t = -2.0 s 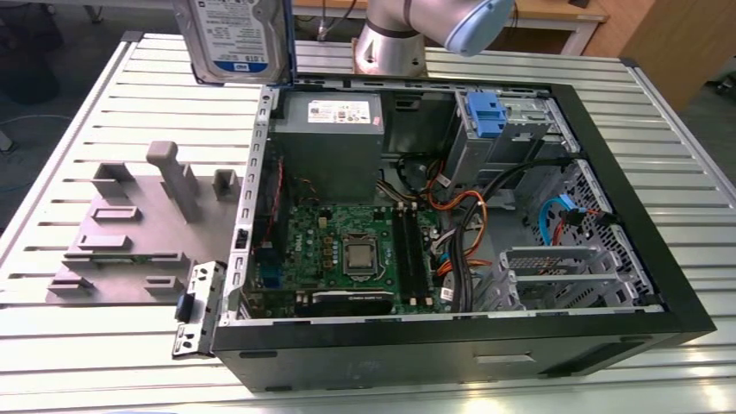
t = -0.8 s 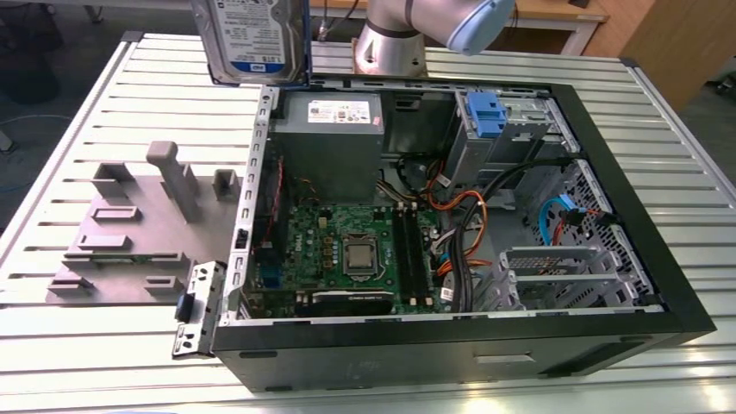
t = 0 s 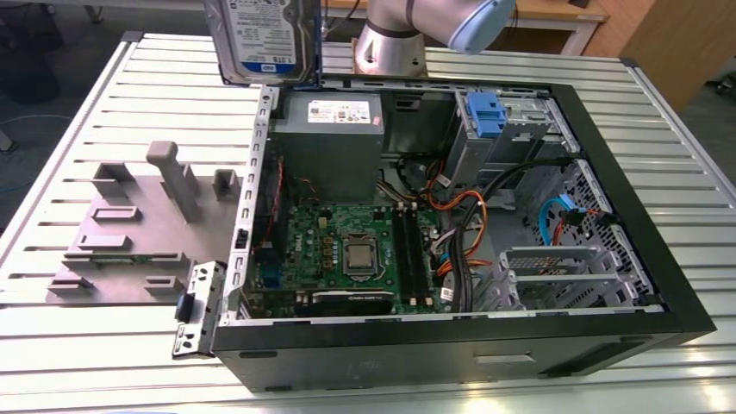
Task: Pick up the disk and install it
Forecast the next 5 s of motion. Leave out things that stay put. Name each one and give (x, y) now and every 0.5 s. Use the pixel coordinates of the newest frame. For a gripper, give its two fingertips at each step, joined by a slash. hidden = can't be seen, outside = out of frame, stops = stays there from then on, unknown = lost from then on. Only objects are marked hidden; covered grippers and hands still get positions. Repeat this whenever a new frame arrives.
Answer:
hard disk in blue caddy: (262, 21) (269, 21) (276, 21) (284, 22) (291, 22) (299, 22) (307, 22) (316, 22) (324, 22) (332, 23) (339, 23)

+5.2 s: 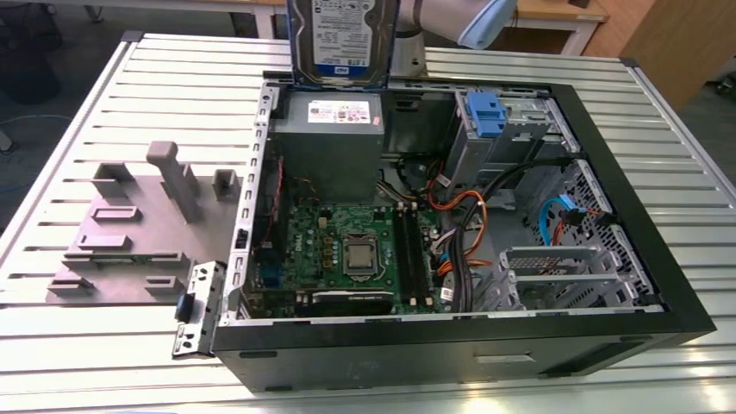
hard disk in blue caddy: (343, 23) (347, 23) (351, 24) (356, 24) (361, 24) (366, 24) (369, 24) (374, 24) (382, 25) (389, 25) (396, 25)

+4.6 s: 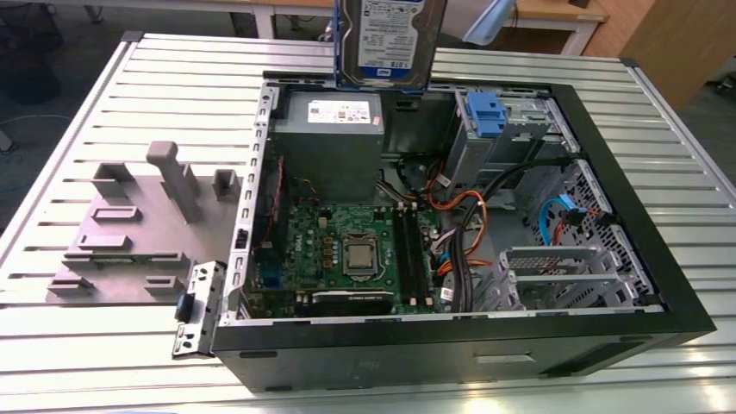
hard disk in blue caddy: (391, 25) (398, 25) (402, 26) (406, 26) (407, 26) (409, 27) (410, 27) (413, 30) (416, 34) (417, 38) (419, 42)
gripper: outside outside outside outside outside outside outside outside outside/(420, 3) outside/(422, 7) outside/(424, 12)

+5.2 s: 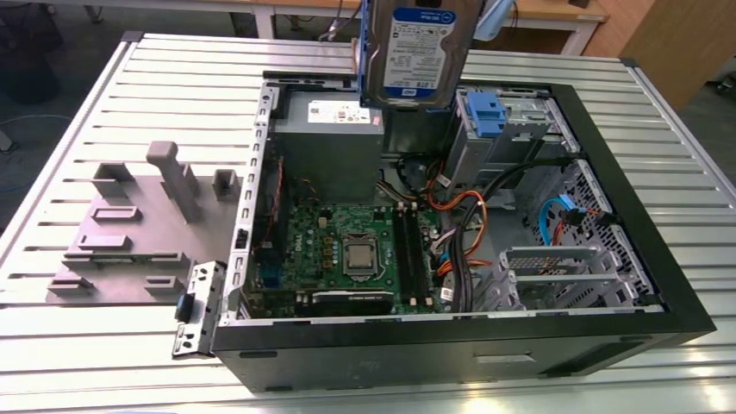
hard disk in blue caddy: (420, 44) (422, 50) (424, 55) (425, 59) (427, 62) (429, 65) (430, 67) (431, 69) (432, 72) (433, 74) (435, 78)
gripper: (422, 1)/(425, 15) (425, 7)/(427, 21) (427, 12)/(430, 27) (428, 16)/(431, 31) (429, 19)/(432, 34) (430, 22)/(433, 37) (431, 25)/(435, 40) (432, 28)/(436, 43) (434, 31)/(437, 46) (435, 34)/(439, 50) (437, 37)/(441, 53)

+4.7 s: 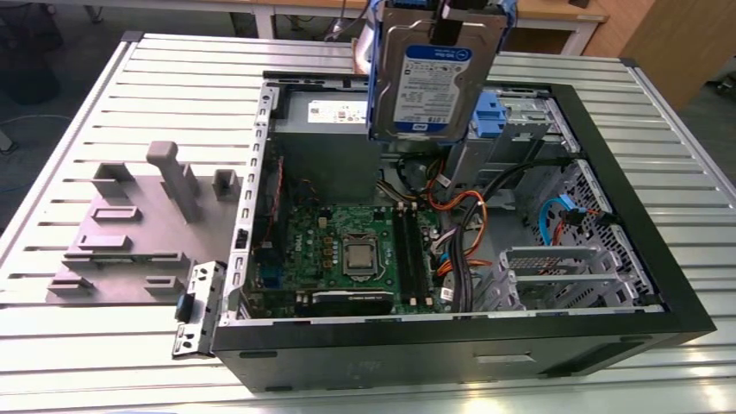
hard disk in blue caddy: (434, 76) (435, 79) (437, 82) (438, 85) (440, 89) (442, 93) (444, 96) (447, 100) (449, 104) (452, 108) (454, 112)
gripper: (436, 35)/(440, 51) (438, 39)/(441, 55) (439, 42)/(443, 59) (441, 45)/(444, 62) (442, 49)/(446, 66) (444, 53)/(448, 70) (446, 57)/(450, 75) (448, 61)/(453, 80) (451, 66)/(455, 84) (453, 70)/(458, 89) (455, 74)/(460, 93)

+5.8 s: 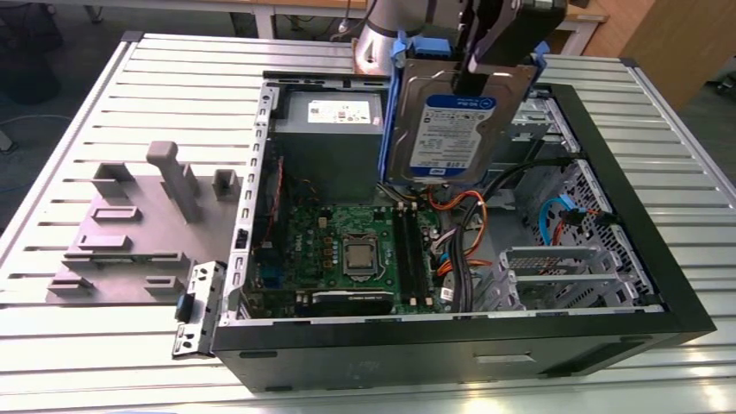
hard disk in blue caddy: (457, 118) (459, 124) (462, 129) (464, 134) (466, 139) (467, 143) (468, 144) (469, 142) (471, 143) (475, 146) (477, 148)
gripper: (458, 80)/(463, 100) (461, 85)/(466, 105) (463, 91)/(468, 111) (466, 97)/(471, 118) (468, 104)/(474, 125) (469, 108)/(475, 130) (470, 108)/(475, 131) (471, 106)/(477, 128) (472, 103)/(478, 125) (477, 106)/(483, 129) (483, 112)/(490, 135)

